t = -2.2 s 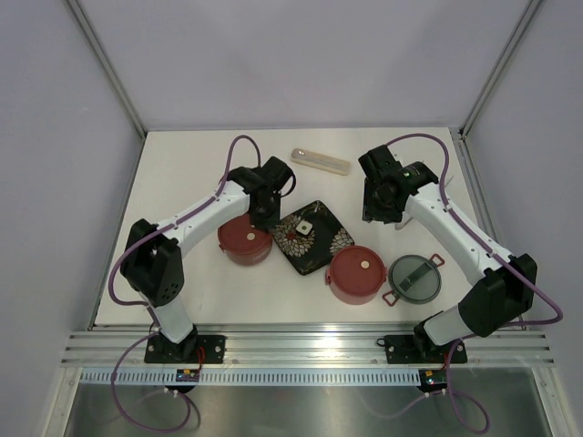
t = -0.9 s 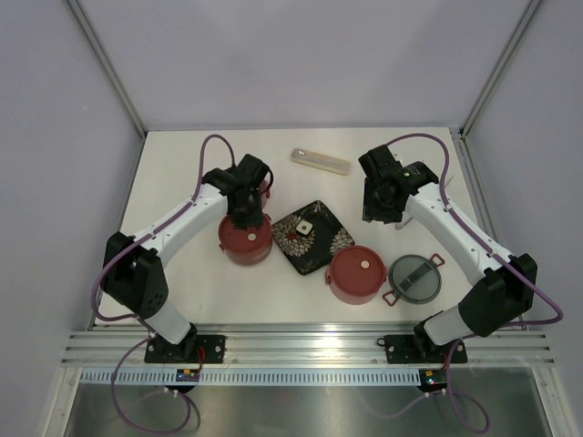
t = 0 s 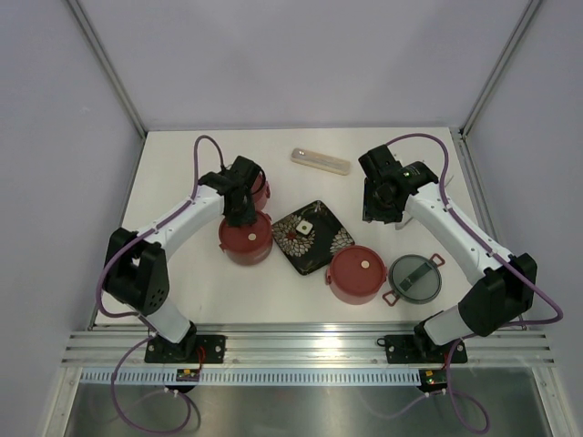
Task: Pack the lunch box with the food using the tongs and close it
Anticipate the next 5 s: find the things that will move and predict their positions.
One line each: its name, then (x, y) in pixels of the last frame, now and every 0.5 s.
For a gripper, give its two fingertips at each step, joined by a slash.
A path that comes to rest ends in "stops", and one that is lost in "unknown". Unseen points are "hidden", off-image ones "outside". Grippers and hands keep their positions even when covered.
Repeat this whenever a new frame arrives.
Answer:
red round lunch box tier: (356, 275) (356, 275) (356, 275) (356, 275) (356, 275) (356, 275) (356, 275) (356, 275) (353, 277) (344, 279) (336, 282)
robot's left gripper: (240, 226)/(249, 224) (234, 220)/(243, 218) (244, 237)/(251, 236) (243, 207)/(252, 206) (278, 220)/(292, 220) (277, 230)/(299, 230) (302, 257)/(324, 257) (302, 264)/(324, 263) (300, 267)/(322, 267) (302, 269)/(324, 268) (298, 273)/(320, 272)
robot's right gripper: (370, 220)/(385, 221) (370, 220)/(385, 221) (369, 221)/(383, 221) (371, 240)/(385, 241) (375, 260)/(389, 264) (379, 252)/(394, 258) (373, 265)/(391, 274) (371, 264)/(389, 272) (370, 267)/(383, 273) (365, 270)/(380, 278) (353, 274)/(369, 281)

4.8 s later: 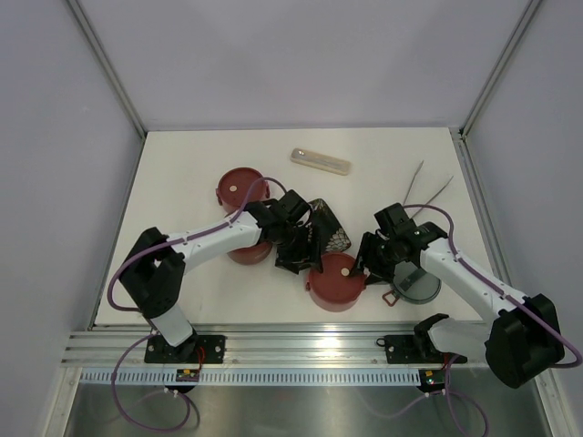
robot's right gripper: (351, 275)/(365, 282) (359, 273)/(377, 281) (362, 270)/(380, 282) (355, 275)/(371, 285) (355, 274)/(366, 281) (357, 275)/(366, 280) (358, 274)/(366, 278) (359, 273)/(365, 277) (356, 278)/(361, 282) stops

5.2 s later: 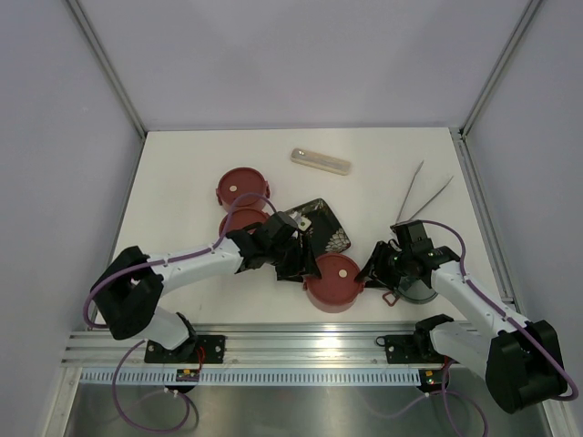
red round lunch box tier: (332, 283) (333, 282) (335, 282) (337, 271) (313, 254) (288, 238) (260, 227) (246, 224) stops
robot's left gripper: (304, 279)/(321, 276) (305, 280)/(320, 277) (307, 280)/(313, 279) (308, 269)/(314, 268) (299, 254)/(305, 252) (262, 237)/(268, 234) (226, 233)/(233, 230) (216, 231)/(222, 228) stops
robot's right gripper: (356, 279)/(364, 284) (357, 279)/(364, 283) (359, 279)/(365, 282) (361, 269)/(367, 273) (356, 250)/(362, 253) (319, 228)/(325, 231) (280, 219)/(286, 220) (268, 214)/(274, 216) stops

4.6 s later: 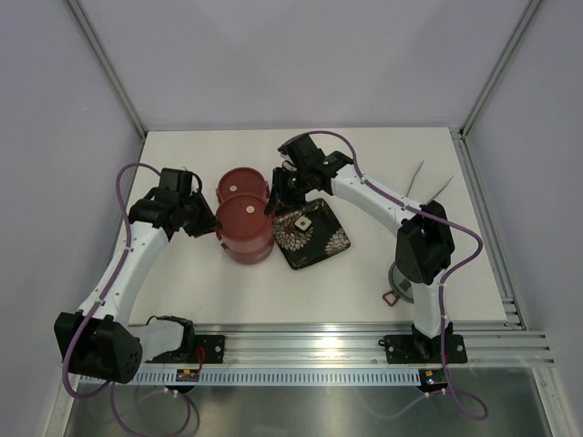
robot's left gripper: (216, 228)/(221, 226) (212, 236)/(230, 227) (200, 213)/(228, 197) (202, 196)/(222, 179) (209, 202)/(226, 184) (212, 191)/(227, 178) stops
robot's right gripper: (267, 213)/(273, 214) (265, 215)/(276, 216) (263, 194)/(284, 195) (289, 162)/(308, 168) (279, 175)/(296, 181) (274, 171)/(291, 178) (270, 171)/(286, 178) (266, 185)/(281, 191) (263, 185)/(274, 190) (262, 182)/(269, 186) (261, 183)/(268, 187)

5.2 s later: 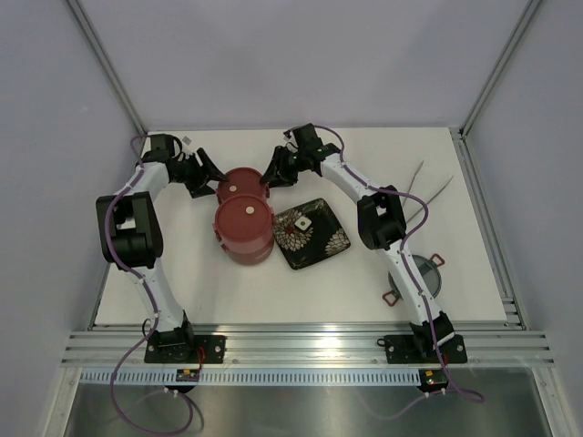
red round lunch box tier: (242, 191) (242, 191) (242, 191) (242, 191) (244, 190) (244, 190) (244, 190) (243, 186) (242, 180) (242, 170) (241, 159)
robot's left gripper: (215, 191)/(227, 179) (215, 191)/(226, 180) (215, 193)/(227, 182) (216, 195)/(225, 187) (219, 193)/(222, 190) (219, 192)/(222, 190) (219, 192)/(222, 189) (217, 188)/(220, 185) (216, 181)/(219, 178) (215, 173)/(218, 170) (212, 161)/(215, 157)
robot's right gripper: (261, 183)/(267, 187) (261, 185)/(267, 188) (261, 185)/(267, 188) (262, 185)/(267, 187) (263, 184)/(268, 187) (263, 184)/(268, 186) (263, 184)/(268, 186) (262, 179)/(267, 181) (262, 172)/(266, 175) (262, 163)/(267, 165) (261, 150)/(266, 153)

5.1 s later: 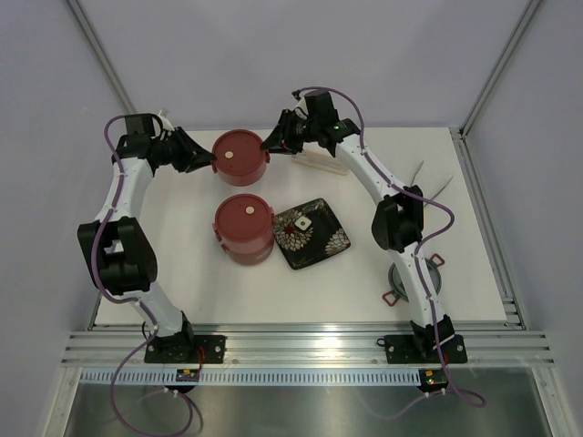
red round lunch box tier: (240, 157) (241, 153) (242, 148) (240, 182) (240, 190) (240, 196) stops
robot's left gripper: (212, 160)/(215, 156) (210, 153)/(213, 150) (210, 152)/(212, 148) (216, 169)/(216, 169) (217, 175)/(217, 175) (211, 178)/(215, 174) (200, 179)/(207, 171) (199, 177)/(206, 168) (207, 182)/(214, 172) (211, 182)/(218, 174) (209, 177)/(216, 169)
robot's right gripper: (261, 149)/(266, 151) (261, 141)/(266, 143) (265, 137)/(270, 140) (261, 166)/(266, 168) (264, 176)/(268, 178) (273, 186)/(273, 186) (276, 182)/(276, 182) (275, 155)/(275, 155) (274, 168)/(274, 168) (264, 174)/(264, 174) (266, 179)/(266, 179)

